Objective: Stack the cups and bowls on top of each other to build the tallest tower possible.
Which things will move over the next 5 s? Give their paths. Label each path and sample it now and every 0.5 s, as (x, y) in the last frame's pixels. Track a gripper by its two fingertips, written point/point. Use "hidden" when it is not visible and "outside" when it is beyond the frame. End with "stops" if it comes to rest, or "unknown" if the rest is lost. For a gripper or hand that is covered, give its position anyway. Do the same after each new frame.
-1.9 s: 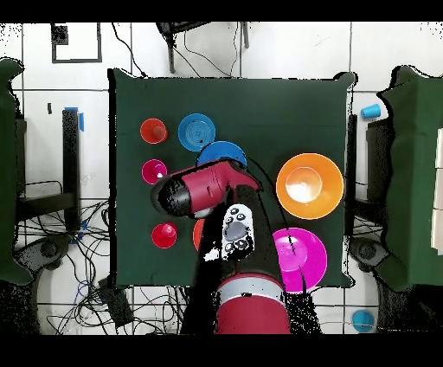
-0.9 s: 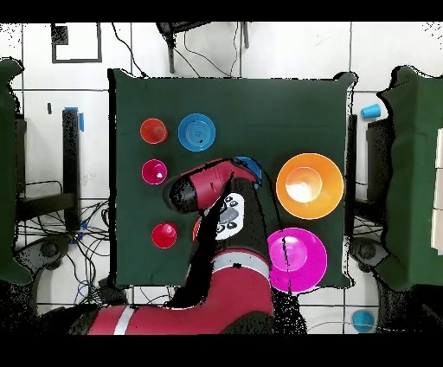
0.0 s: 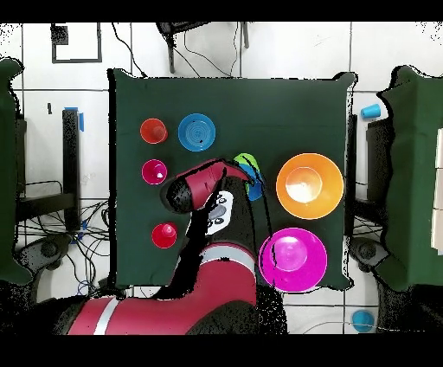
dark blue bowl: (241, 179) (242, 179) (241, 179) (243, 180) (246, 181) (251, 181) (249, 180) (250, 177) (249, 173) (249, 169) (252, 168)
nested green and blue cups: (241, 175) (242, 176) (242, 175) (242, 176) (244, 177) (247, 178) (251, 175) (253, 172) (256, 168) (260, 166) (263, 168)
gripper: (229, 194)/(229, 194) (228, 194)/(228, 194) (228, 193)/(228, 193) (229, 193)/(229, 193) (232, 194)/(232, 194) (236, 194)/(236, 194) (244, 187)/(244, 187) (249, 183)/(249, 183) (250, 180)/(250, 180) (254, 175)/(254, 175) (257, 177)/(257, 177)

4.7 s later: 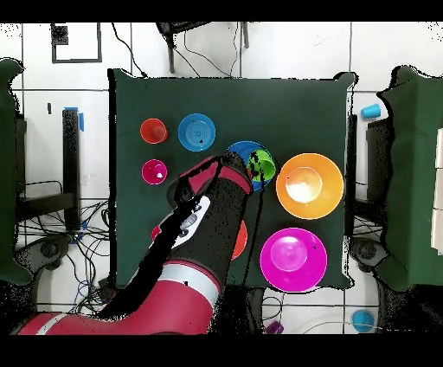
dark blue bowl: (250, 167) (254, 169) (261, 170) (262, 169) (262, 168) (264, 162) (266, 155) stops
nested green and blue cups: (262, 165) (265, 170) (270, 173) (271, 173) (272, 173) (274, 171) (275, 169) (273, 170) hidden hidden hidden
gripper: (256, 175)/(256, 175) (259, 178)/(259, 178) (265, 182)/(265, 182) (266, 182)/(266, 182) (265, 182)/(265, 182) (268, 181)/(268, 181) (270, 178)/(270, 178) (266, 177)/(266, 177) (259, 175)/(259, 175) (254, 173)/(254, 173) (251, 171)/(251, 171)

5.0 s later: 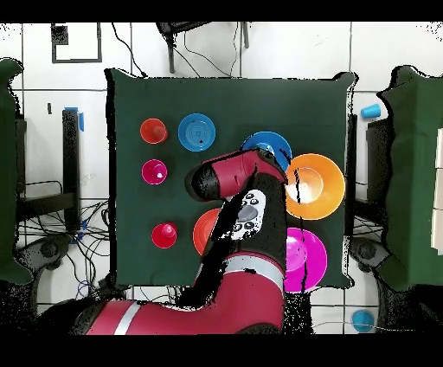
gripper: (251, 171)/(251, 171) (251, 173)/(251, 173) (255, 185)/(255, 185) (259, 188)/(259, 188) (259, 185)/(259, 185) (260, 182)/(260, 182) (254, 179)/(254, 179) (247, 180)/(247, 180) stops

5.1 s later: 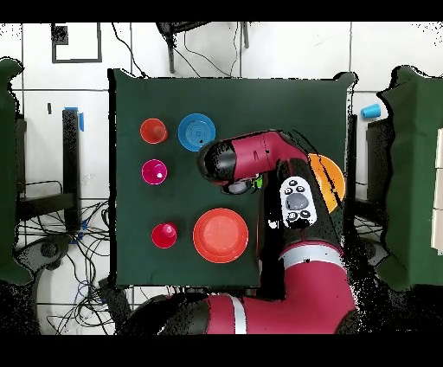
gripper: (248, 179)/(248, 179) (250, 180)/(250, 180) (250, 181)/(250, 181) (253, 180)/(253, 180) (254, 180)/(254, 180) (255, 179)/(255, 179) (256, 175)/(256, 175) (256, 175)/(256, 175) (249, 177)/(262, 173) stops

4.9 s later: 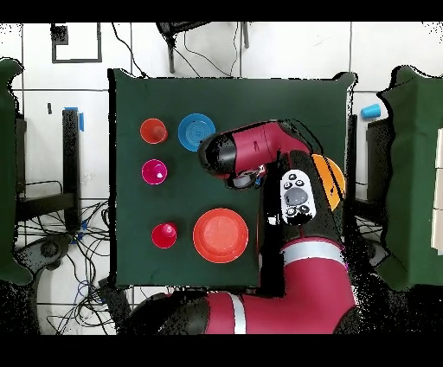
gripper: (249, 177)/(262, 173) (250, 174)/(263, 170) (248, 169)/(261, 165) (249, 169)/(262, 165) (243, 171)/(256, 167) (233, 169)/(246, 165) (215, 151)/(228, 148) (198, 142)/(211, 139) (184, 130)/(197, 127) (178, 129)/(191, 125) (167, 150)/(179, 146)

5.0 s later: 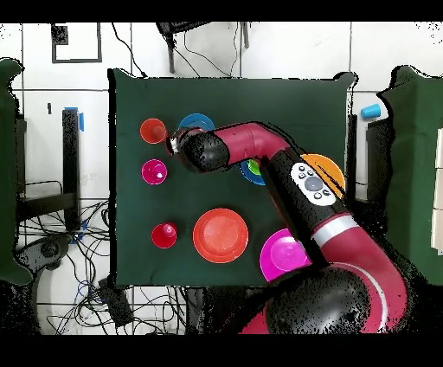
gripper: (170, 143)/(183, 139) (166, 159)/(178, 155) (178, 168)/(189, 163) (198, 174)/(209, 167) (211, 158)/(223, 152) (222, 164)/(234, 159) (225, 181)/(236, 176) (218, 194)/(230, 189) (218, 199)/(230, 195) (221, 200)/(233, 196) (223, 201)/(236, 197)

